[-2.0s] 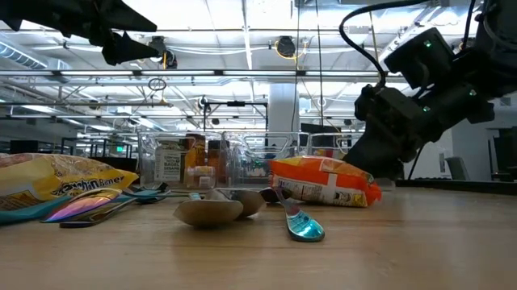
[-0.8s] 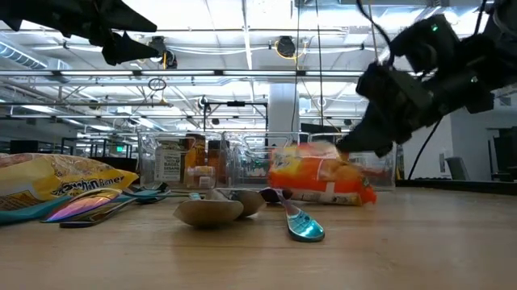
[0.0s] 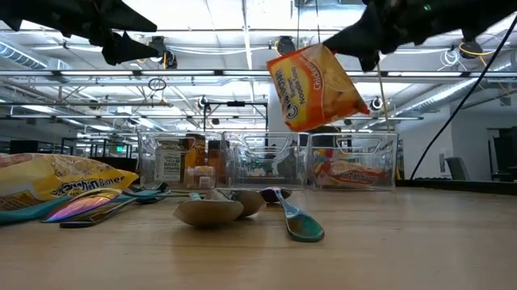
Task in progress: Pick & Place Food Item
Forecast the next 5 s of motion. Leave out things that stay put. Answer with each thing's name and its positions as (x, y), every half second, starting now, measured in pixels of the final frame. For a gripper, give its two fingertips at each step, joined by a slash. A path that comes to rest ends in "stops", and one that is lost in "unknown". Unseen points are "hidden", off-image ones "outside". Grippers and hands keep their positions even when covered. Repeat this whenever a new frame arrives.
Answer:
orange ramen packet: (315, 88) (303, 85) (320, 107) (341, 139) (347, 151) (347, 155) stops
robot's left gripper: (160, 53)/(158, 29) (160, 53)/(158, 29) (160, 53)/(158, 29) (160, 53)/(158, 29) (160, 53)/(158, 29) (160, 53)/(158, 30) (160, 54)/(159, 31) (163, 59)/(162, 37) (155, 54)/(152, 32) (90, 131)/(96, 110) (46, 166)/(58, 160)
robot's right gripper: (323, 46)/(323, 46) (314, 50)/(314, 50) (328, 75)/(328, 75) (343, 111)/(343, 111) (352, 129)/(352, 129) (340, 134)/(340, 134) (342, 142)/(344, 142) (329, 101)/(336, 106) (327, 51)/(324, 63) (329, 37)/(324, 50) (327, 36)/(321, 48)

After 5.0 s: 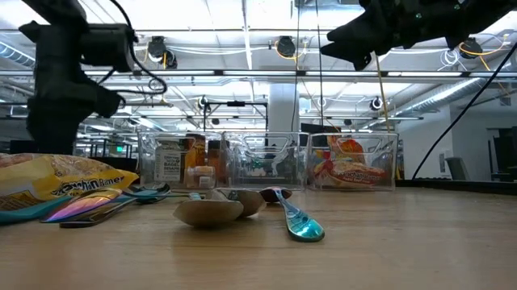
lime green and pink ramen packet: hidden hidden hidden hidden hidden (124, 126) (195, 85) (239, 68) (257, 52) (253, 57) (249, 62)
robot's left gripper: (46, 166)/(58, 160) (22, 180)/(31, 181) (22, 180)/(27, 180) (30, 181)/(31, 180) (33, 177)/(33, 177) (120, 110)/(120, 110) (200, 44)/(200, 43) (238, 25)/(239, 25) (252, 10)/(252, 10) (252, 13)/(252, 13) (250, 18)/(250, 18)
robot's right gripper: (327, 36)/(321, 48) (326, 34)/(321, 46) (326, 34)/(321, 46) (326, 34)/(321, 46) (326, 34)/(321, 46) (326, 34)/(321, 47) (326, 34)/(321, 46) (325, 27)/(319, 40) (302, 36)/(302, 45) (285, 48)/(286, 56) (270, 34)/(276, 48)

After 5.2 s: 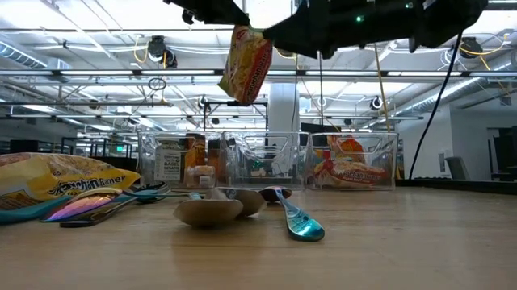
lime green and pink ramen packet: (247, 64) (245, 64) (243, 64) (248, 64) (272, 58) (307, 69) (343, 122) (342, 130) (340, 135) (341, 142) (344, 145)
robot's left gripper: (248, 20)/(248, 20) (248, 21)/(248, 21) (253, 16)/(254, 16) (255, 17)/(255, 16) outside (157, 32)/(148, 20) (138, 42)/(125, 29) (139, 42)/(128, 29) stops
robot's right gripper: (264, 37)/(274, 46) (265, 39)/(272, 46) (268, 54)/(271, 57) (270, 58)/(270, 58) (289, 32)/(289, 32) (323, 30)/(323, 30) (350, 91)/(350, 91) (348, 105)/(348, 105) (352, 89)/(352, 89) (363, 124)/(363, 124) (363, 130)/(370, 132)

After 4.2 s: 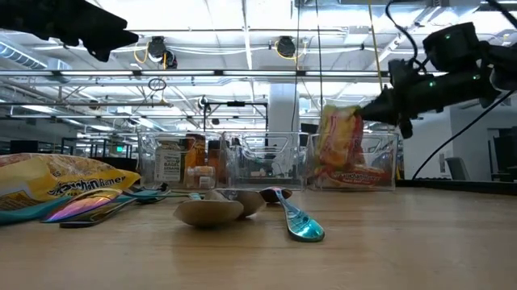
lime green and pink ramen packet: (339, 139) (342, 143) (346, 147) (349, 151) stops
yellow ramen packet: (55, 182) (55, 182) (55, 182) (55, 182) (55, 182) (55, 182) (55, 182) (55, 182) (51, 180) (46, 178) (39, 172)
robot's left gripper: (140, 39)/(129, 26) (140, 39)/(129, 26) (140, 39)/(129, 25) (140, 39)/(129, 25) (141, 38)/(130, 24) (141, 37)/(130, 21) (141, 71)/(128, 48) (128, 101)/(111, 73) (121, 159)/(95, 142) (104, 190)/(79, 177) (78, 181)/(77, 180)
robot's right gripper: (353, 111)/(353, 111) (367, 130)/(367, 131) (359, 116)/(370, 117) (354, 117)/(361, 117) (352, 148)/(357, 146) (346, 120)/(350, 119) (336, 70)/(339, 72) stops

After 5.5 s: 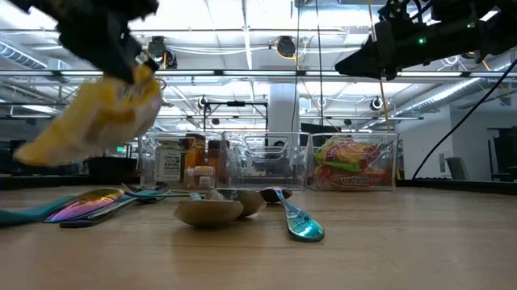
yellow ramen packet: (97, 119) (173, 45) (196, 56) (219, 66) (227, 62) (229, 59) (235, 63) (255, 80) (286, 104) (317, 128) (329, 139)
robot's left gripper: (135, 87)/(134, 86) (195, 12)/(194, 12) outside (238, 32)/(237, 32) (244, 25)/(244, 26) (245, 22)/(245, 22) (249, 14)/(248, 13) outside outside outside (191, 2)/outside
robot's right gripper: (335, 66)/(339, 69) (332, 45)/(333, 52) (316, 27)/(314, 37) (268, 29)/(272, 43) (252, 33)/(254, 46) (253, 32)/(252, 37) (253, 35)/(253, 35) (265, 35)/(265, 35) (296, 48)/(296, 48) (331, 89)/(331, 89) (335, 128)/(335, 128)

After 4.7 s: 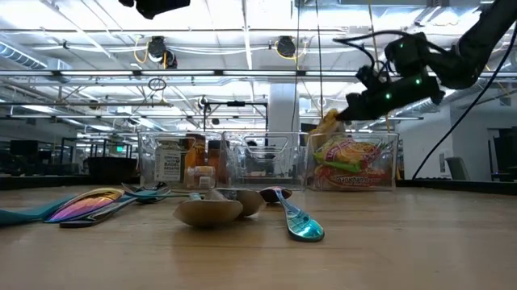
silver metal spoon: (144, 189) (144, 189) (144, 189) (144, 189) (144, 189) (144, 189) (144, 189) (143, 189) (137, 184) (152, 149) (187, 107)
robot's left gripper: (191, 1)/outside (190, 3)/outside (197, 8)/outside (200, 60)/(196, 44) (178, 159)/(175, 157) (169, 192)/(170, 195) (158, 200)/(160, 201) (150, 204)/(150, 204) (149, 203)/(149, 203) (165, 157)/(165, 157) (217, 68)/(217, 67)
robot's right gripper: (335, 114)/(335, 114) (339, 136)/(339, 136) (335, 113)/(342, 115) (330, 37)/(328, 48) (331, 29)/(330, 38) stops

